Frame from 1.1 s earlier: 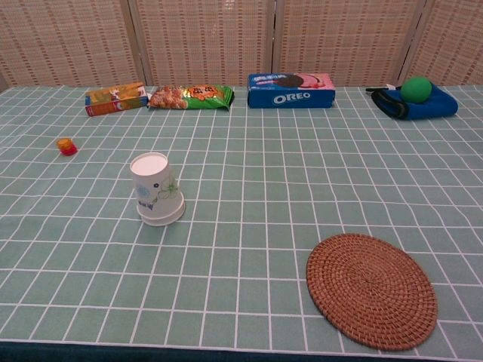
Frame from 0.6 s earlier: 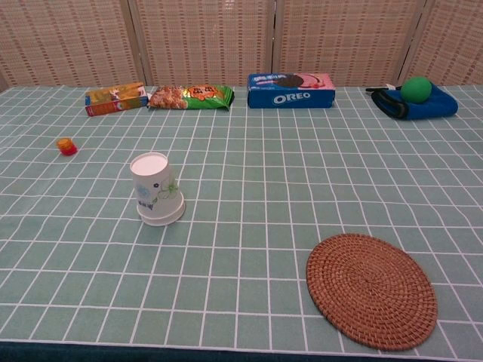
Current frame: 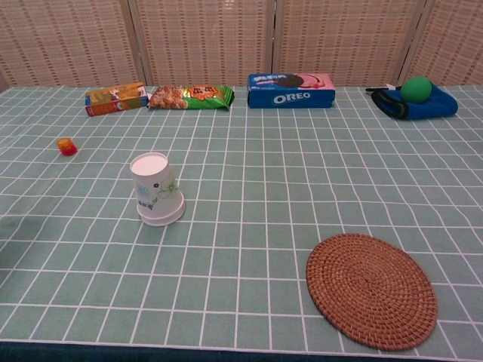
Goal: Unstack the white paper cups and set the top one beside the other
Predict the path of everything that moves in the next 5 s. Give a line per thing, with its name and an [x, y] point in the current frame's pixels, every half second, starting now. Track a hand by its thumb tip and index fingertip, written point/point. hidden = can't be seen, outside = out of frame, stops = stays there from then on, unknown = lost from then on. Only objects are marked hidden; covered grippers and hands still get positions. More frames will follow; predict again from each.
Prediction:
white floral paper cup: [156, 186] [156, 186] [156, 186] [156, 186] [156, 186] [156, 186] [156, 186] [156, 186] [156, 185] [156, 185] [154, 170]
left robot hand: outside [42, 169]/[85, 104] [102, 176]/[135, 132] [120, 185]/[149, 146] [133, 189]/[159, 152] [136, 183]/[160, 150] [134, 183]/[157, 152] [136, 182]/[157, 154] [138, 181]/[156, 153] [139, 179]/[157, 152] [137, 163]/[154, 135]

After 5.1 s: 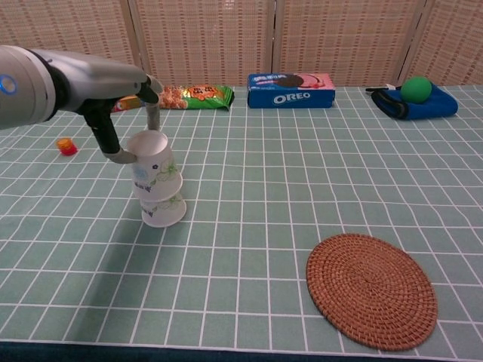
white floral paper cup: [154, 166] [140, 141] [109, 126] [82, 141] [83, 164] [84, 178] [88, 190] [93, 194] stops
left robot hand: [136, 159]/[153, 131] [121, 131]/[140, 103] [86, 116]/[106, 87] [58, 134]/[77, 104] [59, 158]/[76, 129] [60, 172]/[76, 144] [64, 186]/[78, 158] [72, 190]/[84, 162] [57, 176]/[76, 133] [36, 158]/[65, 95] outside

